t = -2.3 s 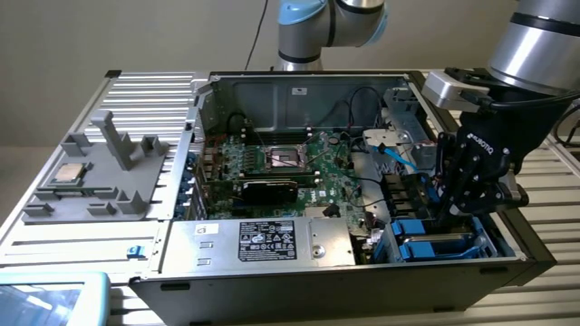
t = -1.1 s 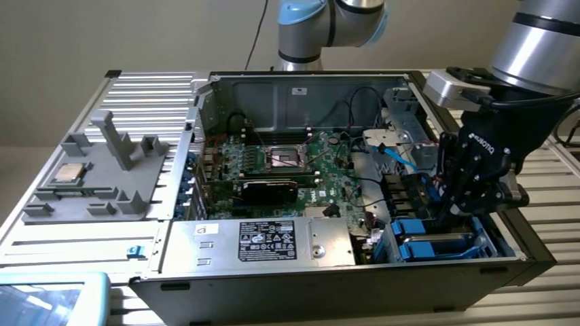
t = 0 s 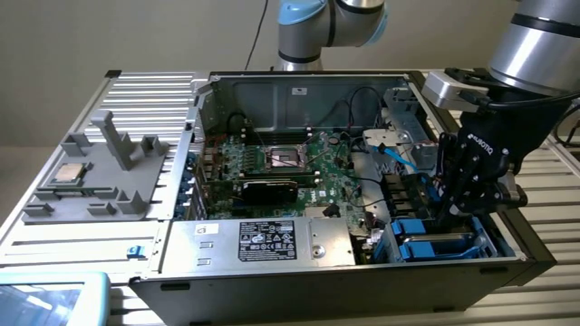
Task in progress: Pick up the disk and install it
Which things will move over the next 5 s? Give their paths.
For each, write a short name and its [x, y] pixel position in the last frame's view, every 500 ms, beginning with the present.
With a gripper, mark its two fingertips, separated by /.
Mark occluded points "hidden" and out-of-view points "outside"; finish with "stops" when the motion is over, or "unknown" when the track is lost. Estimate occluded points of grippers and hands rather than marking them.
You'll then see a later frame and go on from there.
gripper: [443, 216]/[446, 220] [444, 216]/[447, 221] [444, 217]/[447, 221] [444, 217]/[447, 221] [444, 217]/[446, 222] [444, 217]/[446, 222] [444, 217]/[446, 222] [442, 214]/[448, 224] [444, 211]/[452, 224] [449, 207]/[458, 220] [455, 202]/[465, 215]

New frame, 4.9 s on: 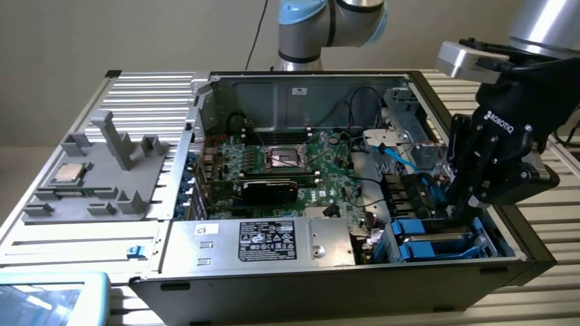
gripper: [454, 203]/[464, 215] [460, 199]/[471, 211] [466, 197]/[477, 209] [468, 196]/[479, 208] [469, 195]/[480, 207] [469, 195]/[480, 207] [469, 195]/[480, 207] [469, 195]/[480, 207] [467, 193]/[478, 205] [459, 189]/[470, 201] [445, 190]/[455, 201]

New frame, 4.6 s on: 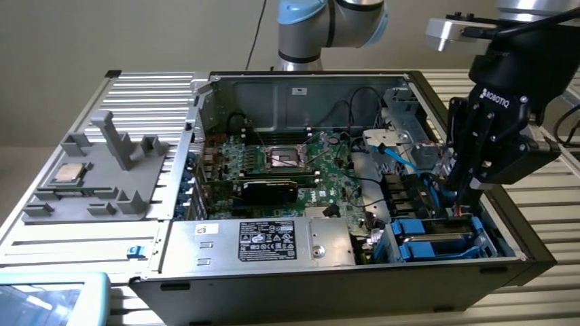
gripper: [457, 189]/[467, 201] [442, 190]/[451, 202] [435, 189]/[443, 201] [434, 189]/[442, 201] [435, 191]/[443, 204] stops

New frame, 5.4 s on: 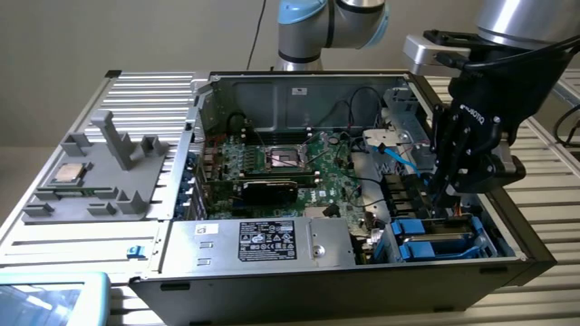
gripper: [438, 192]/[445, 204] [440, 196]/[442, 200] [440, 196]/[442, 200] [440, 196]/[442, 200] [440, 197]/[442, 200] [442, 200]/[444, 203] [440, 200]/[442, 204] [439, 203]/[440, 206] stops

